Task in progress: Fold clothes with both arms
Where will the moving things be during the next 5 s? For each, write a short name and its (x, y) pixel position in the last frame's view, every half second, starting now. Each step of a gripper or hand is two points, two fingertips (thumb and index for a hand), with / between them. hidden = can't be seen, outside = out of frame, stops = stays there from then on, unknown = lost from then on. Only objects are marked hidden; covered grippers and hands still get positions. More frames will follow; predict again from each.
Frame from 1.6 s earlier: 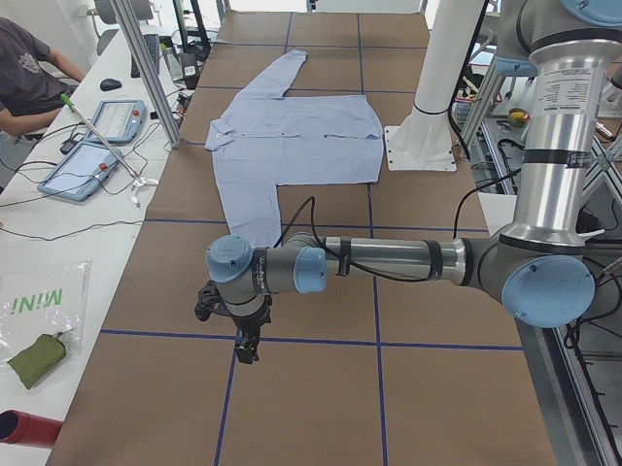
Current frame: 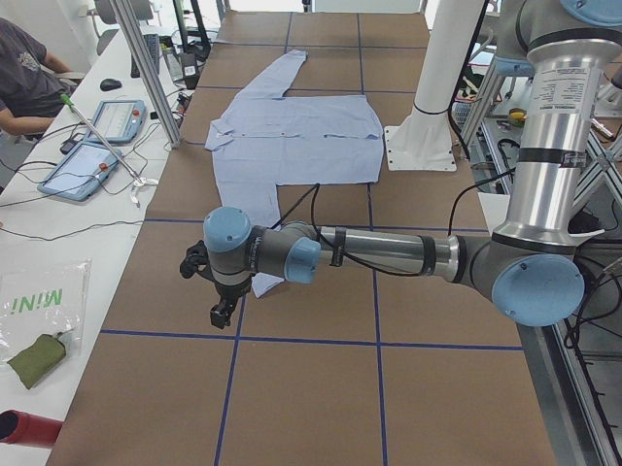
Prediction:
robot's left gripper: (226, 323)/(245, 293) (234, 310)/(253, 280) stops
robot's right gripper: (308, 13)/(310, 5) (306, 27)/(307, 21) (306, 44)/(307, 38) (306, 50)/(307, 43) (305, 53)/(306, 48) stops

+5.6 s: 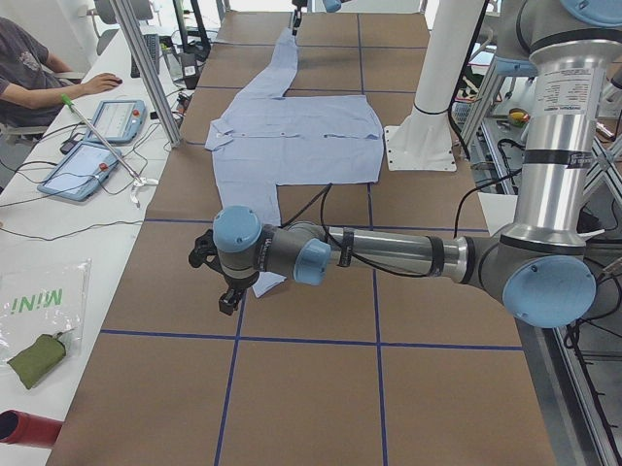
robot's left gripper: (234, 307)/(253, 277) (235, 308)/(253, 278) (236, 311)/(255, 280) (238, 313)/(256, 283) (239, 314)/(257, 283) (239, 314)/(257, 283) (238, 313)/(256, 283) (238, 313)/(256, 282) (238, 311)/(255, 280) (235, 302)/(246, 270) (246, 291)/(247, 261)
robot's right gripper: (296, 36)/(296, 36) (282, 46)/(282, 46) (268, 68)/(267, 67) (257, 91)/(257, 91) (261, 110)/(261, 110) (270, 121)/(270, 121) (272, 128)/(272, 128) (267, 143)/(266, 143) (270, 153)/(266, 144) (270, 138)/(267, 125) (272, 108)/(271, 96)

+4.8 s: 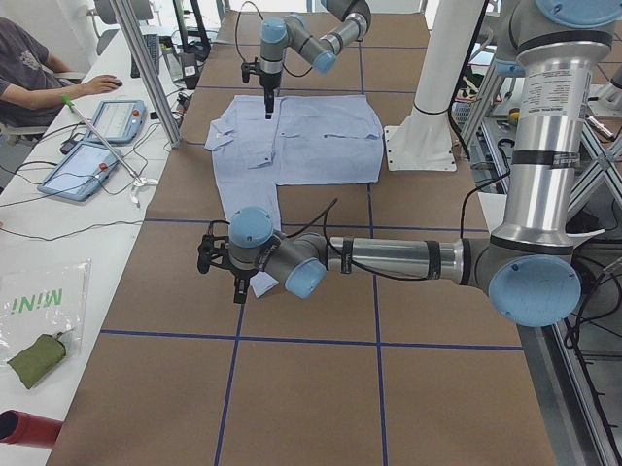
robot's left gripper: (239, 296)/(244, 265) (261, 286)/(257, 258) (273, 285)/(267, 262) (272, 289)/(268, 273) (271, 289)/(268, 277) (272, 292)/(269, 279) (271, 289)/(269, 281) (271, 283)/(271, 283) (269, 257)/(269, 257) (254, 190)/(254, 190) (246, 132)/(246, 132)
robot's right gripper: (269, 122)/(268, 108) (276, 90)/(275, 79) (281, 74)/(280, 63) (283, 72)/(282, 60) (284, 73)/(282, 61) (284, 73)/(282, 61) (284, 73)/(282, 61) (283, 72)/(282, 61) (285, 71)/(284, 59) (291, 62)/(290, 50) (298, 49)/(295, 38)

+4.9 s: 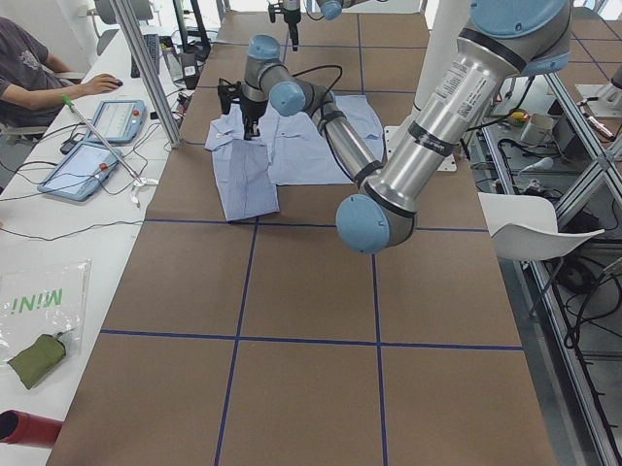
light blue shirt: (288, 149) (291, 145) (293, 141) stops
person's hand: (111, 79)/(122, 83) (111, 79)/(122, 83) (111, 79)/(122, 83) (111, 79)/(122, 83) (111, 79)/(122, 83) (111, 79)/(122, 83) (111, 79)/(122, 83) (111, 79)/(122, 83) (111, 79)/(122, 83) (111, 79)/(122, 83) (92, 78)/(102, 83)
robot's left gripper: (247, 138)/(247, 137) (240, 100)/(240, 100) (241, 87)/(241, 87) (248, 79)/(248, 79) (255, 79)/(255, 79) (269, 88)/(269, 88) (273, 104)/(273, 104) (283, 105)/(282, 98) (287, 105)/(286, 86) (284, 111)/(283, 92) (285, 126)/(285, 107)
robot's right gripper: (297, 51)/(294, 39) (299, 43)/(297, 32) (300, 43)/(297, 32) (300, 43)/(297, 32) (300, 43)/(297, 32) (299, 43)/(297, 32) (299, 43)/(297, 32) (298, 42)/(296, 31) (297, 42)/(295, 31) (296, 44)/(295, 34) (309, 54)/(309, 46)

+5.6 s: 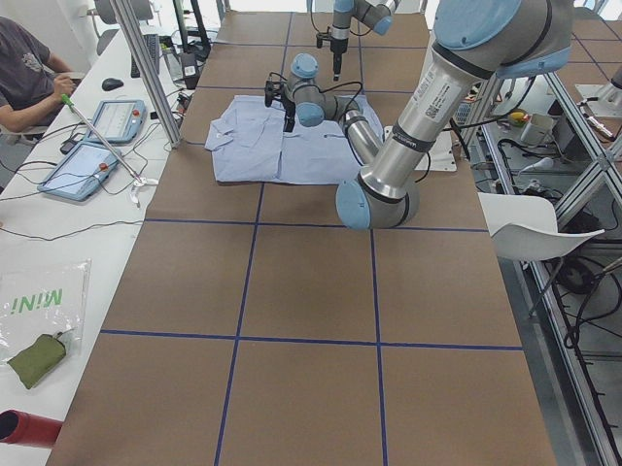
robot's left gripper: (286, 131)/(287, 111) (286, 132)/(287, 112) (286, 133)/(287, 113) (286, 134)/(287, 113) (286, 134)/(287, 113) (286, 134)/(287, 114) (286, 135)/(287, 115) (286, 138)/(287, 117) (291, 147)/(292, 127) (318, 163)/(316, 144) (349, 177)/(345, 159)
robot's right gripper: (335, 79)/(334, 70) (349, 92)/(348, 82) (356, 98)/(354, 88) (360, 100)/(359, 92) (363, 102)/(362, 96) (364, 102)/(363, 99) (364, 101)/(364, 98) (364, 99)/(364, 99) (363, 98)/(363, 98) (361, 96)/(361, 96) (360, 94)/(360, 93)

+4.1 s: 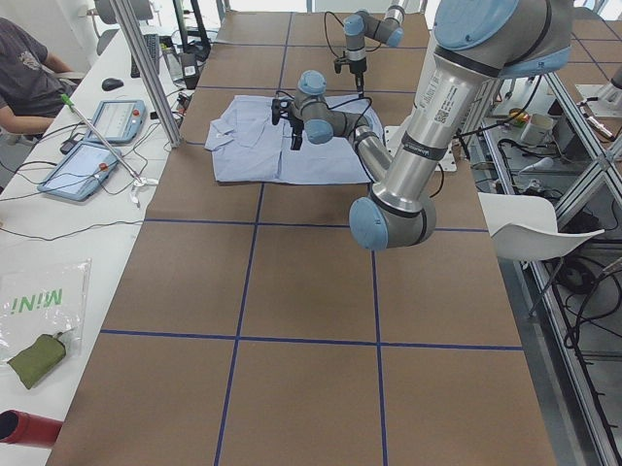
robot's left gripper: (294, 150)/(295, 130) (324, 167)/(322, 148) (354, 177)/(349, 160) (370, 179)/(365, 165) (370, 182)/(366, 169) (371, 187)/(367, 174) (371, 186)/(368, 173) (370, 183)/(367, 172) stops

